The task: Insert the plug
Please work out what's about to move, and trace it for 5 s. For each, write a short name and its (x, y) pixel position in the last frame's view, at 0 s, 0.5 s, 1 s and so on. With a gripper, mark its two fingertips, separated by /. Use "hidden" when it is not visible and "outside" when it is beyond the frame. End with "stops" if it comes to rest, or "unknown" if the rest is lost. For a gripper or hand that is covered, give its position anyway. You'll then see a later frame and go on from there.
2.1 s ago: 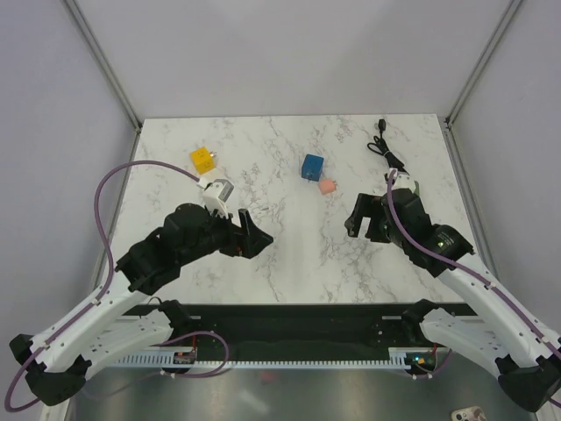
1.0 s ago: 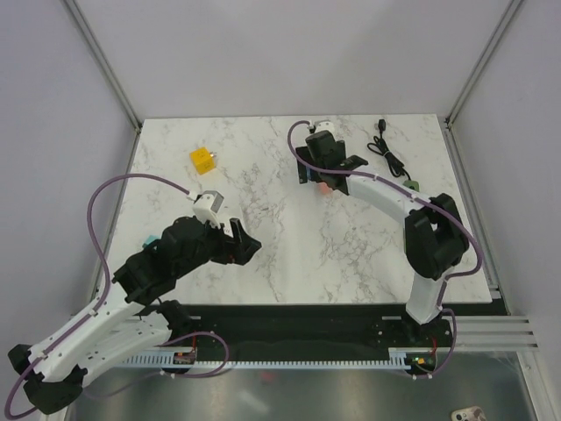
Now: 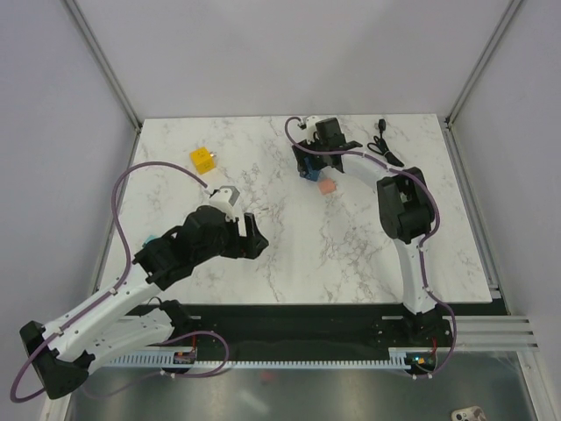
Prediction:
blue cube adapter: (311, 168) (308, 200) (305, 234) (305, 239) (306, 239) (307, 236) (302, 226) (298, 224) (300, 231) (299, 234) (303, 231)
robot's left gripper: (241, 238)/(267, 241) (236, 235)/(260, 235) (234, 237)/(260, 243) (266, 229)/(289, 245) (290, 229)/(307, 249) (296, 232)/(308, 248) (288, 212)/(302, 231) (287, 219)/(299, 239) (288, 225)/(299, 246) (288, 228)/(299, 248) (287, 230)/(298, 250)
robot's right gripper: (300, 169)/(320, 159) (296, 211)/(321, 207) (293, 224)/(321, 226) (343, 181)/(369, 193) (359, 166)/(384, 178) (358, 165)/(383, 177) (345, 183)/(363, 193) (316, 204)/(326, 209) (298, 222)/(311, 226) (295, 228)/(305, 231) (294, 237)/(304, 240)

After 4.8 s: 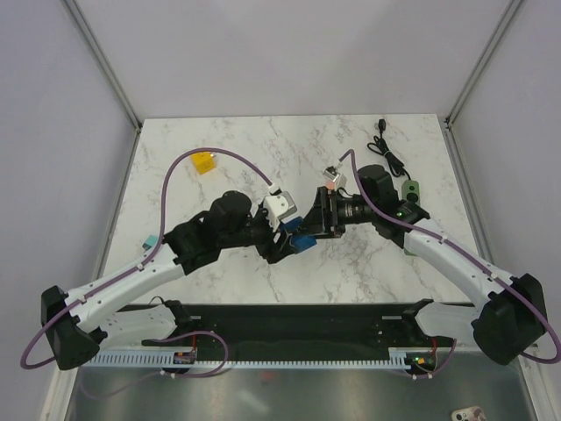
blue cube adapter: (299, 235) (308, 227) (331, 221) (342, 224) (342, 229) (342, 236) hidden hidden hidden hidden hidden
white triangular power strip: hidden hidden (229, 228) (229, 228) (234, 232) (258, 247) (269, 255) (273, 258) stops
robot's left gripper: (287, 227)/(298, 247) (286, 230)/(299, 250) (256, 200)/(279, 212) (214, 185)/(218, 183) (208, 215)/(209, 215) (242, 241)/(242, 241) (231, 219)/(252, 212) (218, 227)/(242, 220) (223, 226)/(247, 220) stops
robot's right gripper: (294, 233)/(304, 237) (295, 234)/(306, 237) (325, 215)/(339, 220) (337, 220)/(353, 225) (334, 228)/(350, 230) (336, 234)/(354, 235) (312, 251)/(332, 247) (290, 257)/(312, 252) (282, 255)/(304, 251) (285, 259)/(307, 255) (285, 259)/(307, 254)

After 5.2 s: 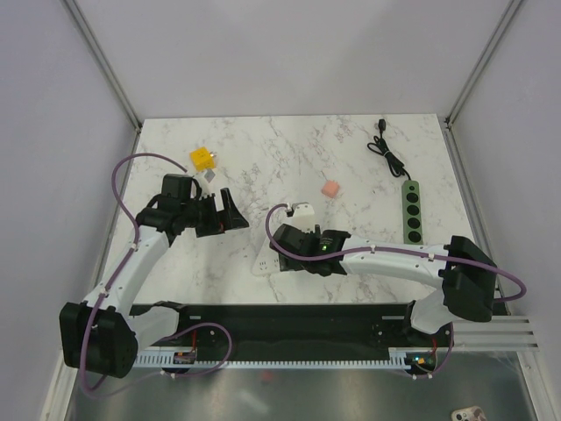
white triangular power strip: (273, 258) (273, 258) (273, 258) (276, 257) (275, 257) (273, 254) (273, 254) (274, 253) hidden hidden (284, 243)
robot's left gripper: (224, 229)/(247, 224) (224, 229)/(247, 223) (224, 229)/(247, 223) (224, 229)/(246, 223) (224, 229)/(246, 224) (217, 226)/(241, 220) (213, 225)/(238, 219) (211, 225)/(236, 219) (196, 222)/(223, 210) (167, 220)/(189, 198) (151, 266)/(162, 238)
robot's right gripper: (284, 258)/(306, 255) (283, 256)/(305, 253) (283, 257)/(306, 253) (288, 259)/(310, 255) (286, 259)/(308, 255) (282, 253)/(304, 250) (278, 254)/(299, 252) (277, 252)/(299, 251) (289, 245)/(312, 245) (288, 237)/(321, 232) (292, 246)/(324, 237)

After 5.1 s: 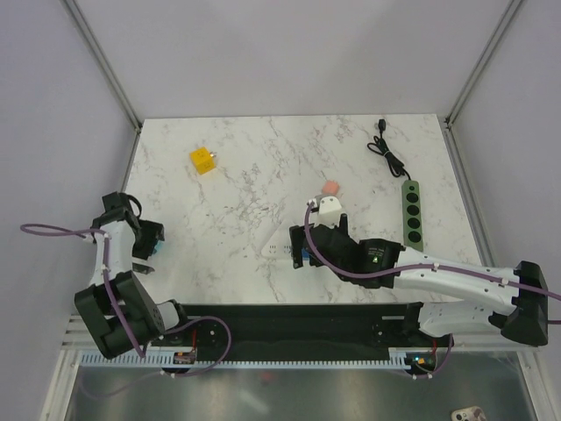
teal plug: (153, 243) (153, 243) (156, 240) (172, 229) (219, 208) (257, 213) (263, 224) (265, 231) (264, 232) (265, 230) hidden
robot's left gripper: (151, 269)/(161, 241) (148, 259)/(156, 232) (152, 249)/(159, 234) (172, 242)/(179, 229) (222, 213)/(229, 206) (253, 223)/(259, 221) (259, 235)/(262, 233) (260, 239)/(262, 237) (260, 240)/(262, 238) (257, 238)/(264, 232) (216, 212)/(235, 197)
robot's right gripper: (292, 248)/(323, 239) (286, 247)/(317, 236) (288, 248)/(318, 238) (289, 248)/(319, 238) (290, 234)/(319, 228) (281, 224)/(304, 216) (283, 250)/(297, 220) (266, 250)/(274, 218) (259, 244)/(264, 221) (261, 237)/(265, 222) (272, 231)/(285, 225)

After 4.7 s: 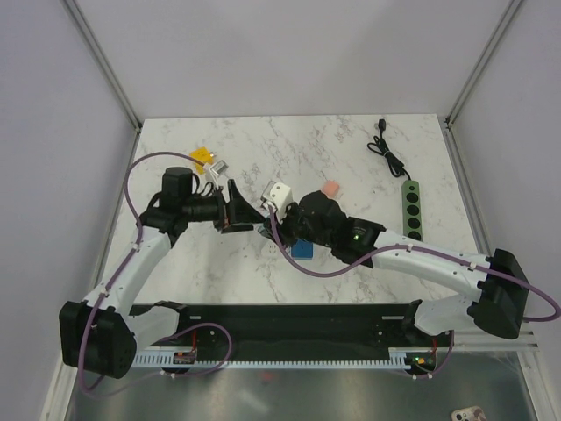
robot's left gripper: (253, 226)/(264, 219) (199, 217)/(219, 200) (185, 226)/(208, 210) (193, 230)/(217, 216) (194, 230)/(218, 216) (194, 230)/(218, 216) (193, 229)/(217, 216) (188, 229)/(213, 215) stops
robot's right gripper: (262, 232)/(270, 218) (273, 234)/(287, 231) (268, 242)/(283, 242) (267, 243)/(282, 243) (267, 245)/(282, 244) (268, 239)/(282, 239) (269, 238)/(283, 239) (267, 240)/(281, 241) (267, 240)/(281, 240) (265, 238)/(279, 238) (248, 236)/(275, 233)

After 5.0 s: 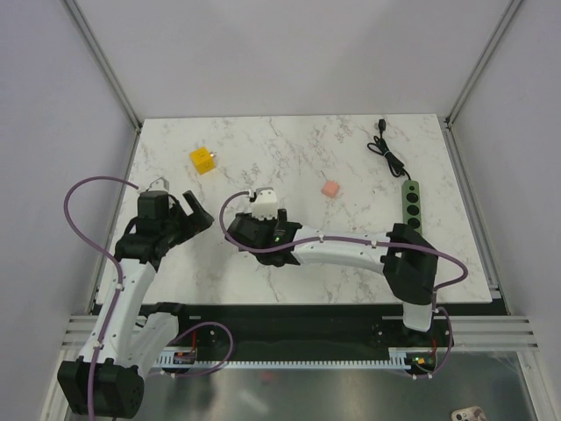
pink plug: (330, 189) (330, 189) (330, 189) hidden (330, 189) hidden hidden (304, 186) (281, 208) (266, 222) (265, 225)
robot's left gripper: (186, 232)/(211, 218) (191, 230)/(216, 217) (192, 229)/(217, 217) (196, 229)/(220, 218) (200, 226)/(223, 216) (200, 226)/(224, 217) (203, 227)/(225, 217) (233, 208)/(245, 201) (251, 214)/(260, 209) (257, 224)/(263, 217) (261, 225)/(263, 222)
robot's right gripper: (248, 234)/(275, 231) (289, 208)/(296, 207) (294, 230)/(298, 229) (313, 199)/(331, 200) (324, 183)/(348, 191) (324, 185)/(342, 195) (330, 191)/(341, 193) (305, 188)/(317, 182) (273, 223)/(282, 212) (265, 229)/(272, 217) (266, 234)/(274, 222)

